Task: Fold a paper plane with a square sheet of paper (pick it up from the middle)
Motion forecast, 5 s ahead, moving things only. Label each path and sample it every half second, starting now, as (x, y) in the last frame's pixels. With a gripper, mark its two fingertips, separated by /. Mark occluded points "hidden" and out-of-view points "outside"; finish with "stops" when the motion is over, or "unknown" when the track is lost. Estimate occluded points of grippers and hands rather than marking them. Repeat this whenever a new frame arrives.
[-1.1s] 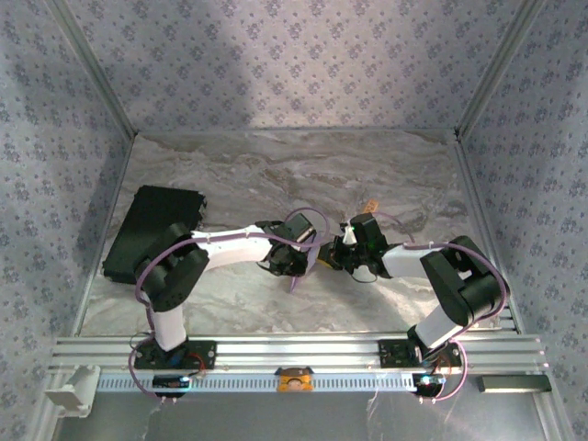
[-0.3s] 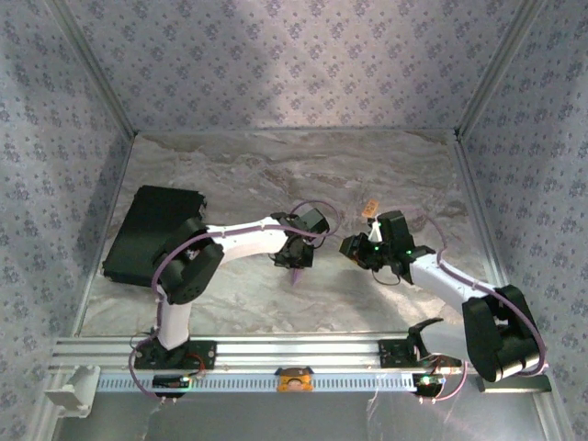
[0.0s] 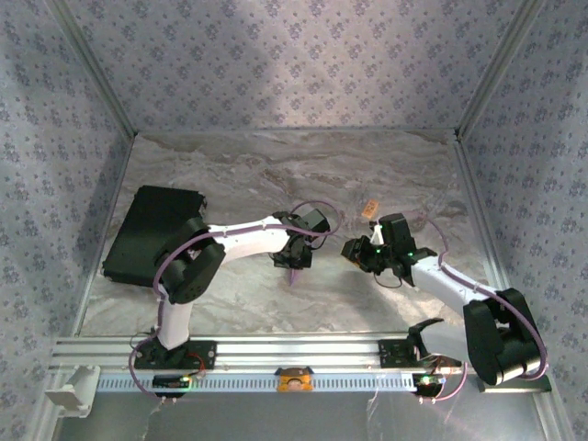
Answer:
robot's left gripper: (293, 264)/(295, 265) (292, 265)/(297, 266) (293, 264)/(300, 265) (294, 264)/(302, 264) (297, 261)/(307, 261) (295, 249)/(307, 248) (194, 216)/(224, 209) (163, 220)/(194, 216) (164, 211)/(194, 208) stops
robot's right gripper: (341, 252)/(347, 257) (341, 253)/(348, 258) (341, 253)/(347, 258) (344, 256)/(351, 261) (350, 253)/(357, 259) (360, 242)/(372, 250) (398, 218)/(432, 226) (392, 210)/(424, 211) stops

